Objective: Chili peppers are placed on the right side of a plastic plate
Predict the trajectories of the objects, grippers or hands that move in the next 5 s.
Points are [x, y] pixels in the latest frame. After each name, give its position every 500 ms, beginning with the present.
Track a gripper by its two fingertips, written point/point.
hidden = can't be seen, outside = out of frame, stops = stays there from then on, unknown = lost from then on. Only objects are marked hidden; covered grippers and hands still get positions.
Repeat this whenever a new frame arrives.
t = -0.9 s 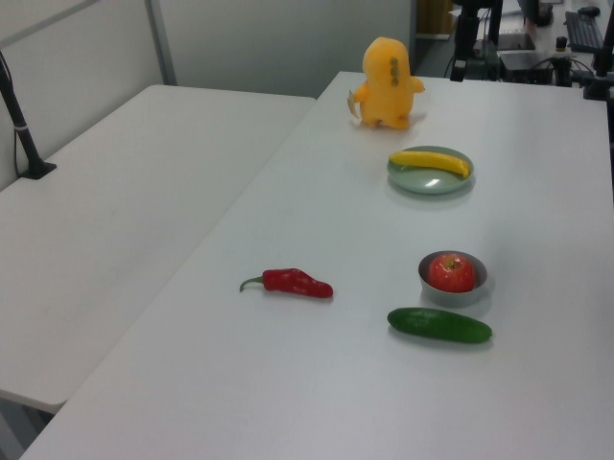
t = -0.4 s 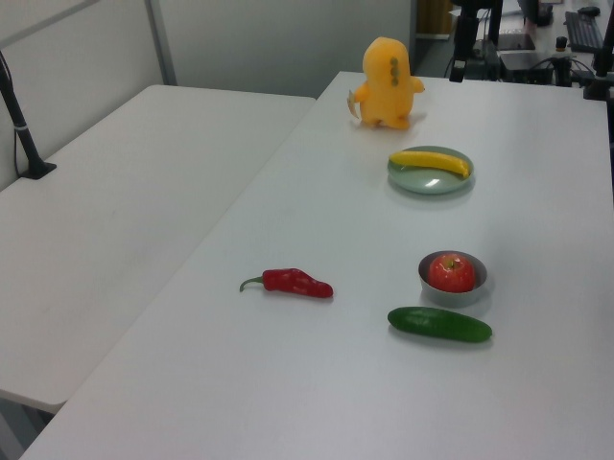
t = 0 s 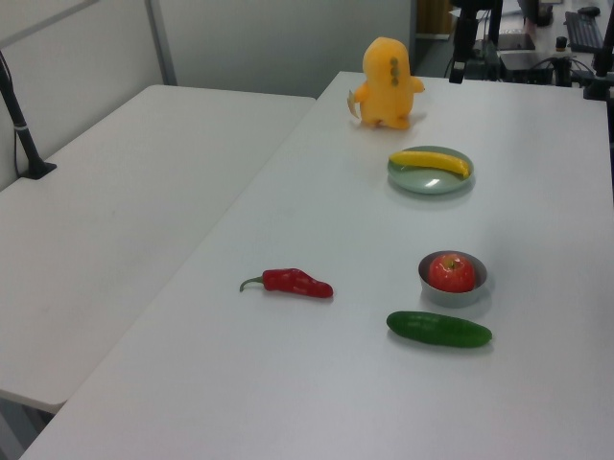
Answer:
red chili pepper: [293, 283] [293, 283] [293, 283] [293, 283] [293, 283] [293, 283] [293, 283] [293, 282] [291, 276] [284, 217] [323, 138]
gripper: [456, 70]/[454, 82] [449, 73]/[446, 86] [438, 97]/[437, 111] [391, 125]/[383, 143] [346, 168]/[330, 189] [315, 218]/[294, 240] [310, 252]/[290, 278] [305, 267]/[292, 287] [300, 272]/[293, 281] [292, 220]/[284, 228] [328, 128]/[318, 133]

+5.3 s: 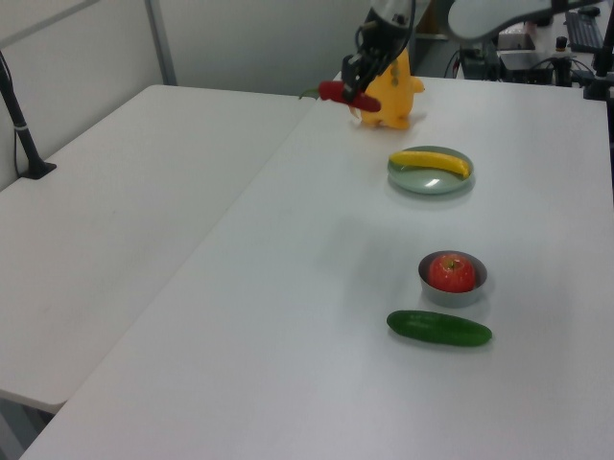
red chili pepper: [346, 95] [408, 64] [453, 81] [464, 102] [455, 124] [450, 135] [448, 140] stops
gripper: [355, 95]/[345, 99] [418, 60]/[411, 65] [460, 75]/[457, 80] [476, 104]/[473, 108] [463, 123]/[459, 126] [458, 128]/[450, 134] [455, 113]/[443, 123] [458, 80]/[443, 87] [499, 45]/[471, 51] [508, 19]/[478, 25] [488, 38]/[469, 48]

